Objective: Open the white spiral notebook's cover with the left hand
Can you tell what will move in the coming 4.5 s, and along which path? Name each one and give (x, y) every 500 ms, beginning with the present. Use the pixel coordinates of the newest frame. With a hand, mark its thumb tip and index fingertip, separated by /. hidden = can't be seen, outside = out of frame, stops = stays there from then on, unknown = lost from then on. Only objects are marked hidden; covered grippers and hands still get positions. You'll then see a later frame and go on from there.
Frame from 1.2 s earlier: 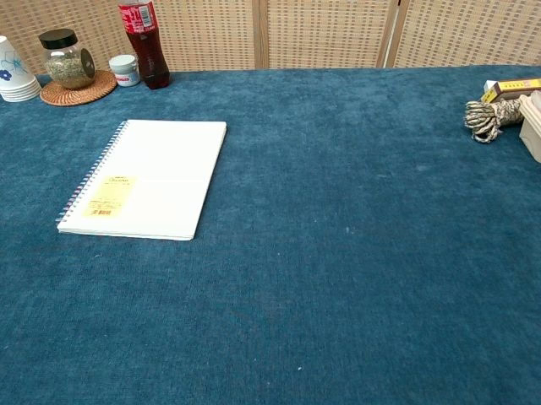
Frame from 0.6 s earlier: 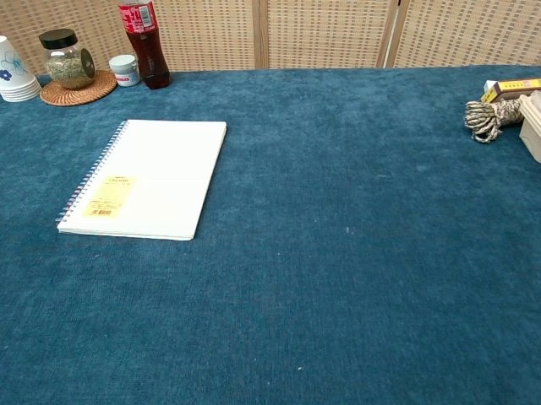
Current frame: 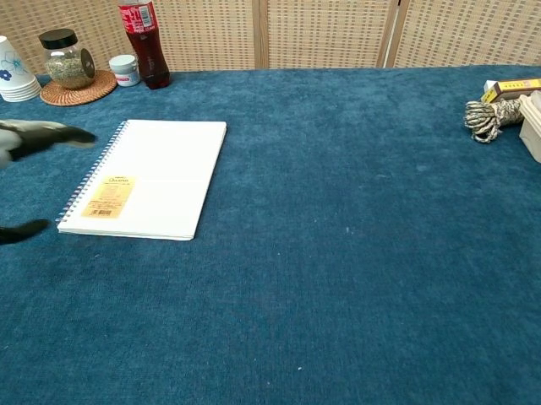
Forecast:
white spiral notebook: (150, 179) (150, 179) (150, 179) (150, 178) (149, 175) (145, 170) (131, 159) (109, 161) (98, 165) (98, 165)
left robot hand: (48, 223)/(96, 138) (139, 242)/(183, 165) (173, 241)/(213, 168) (183, 239)/(219, 167) (187, 228)/(216, 155) (179, 204)/(201, 130) (102, 145)/(95, 61) outside outside outside

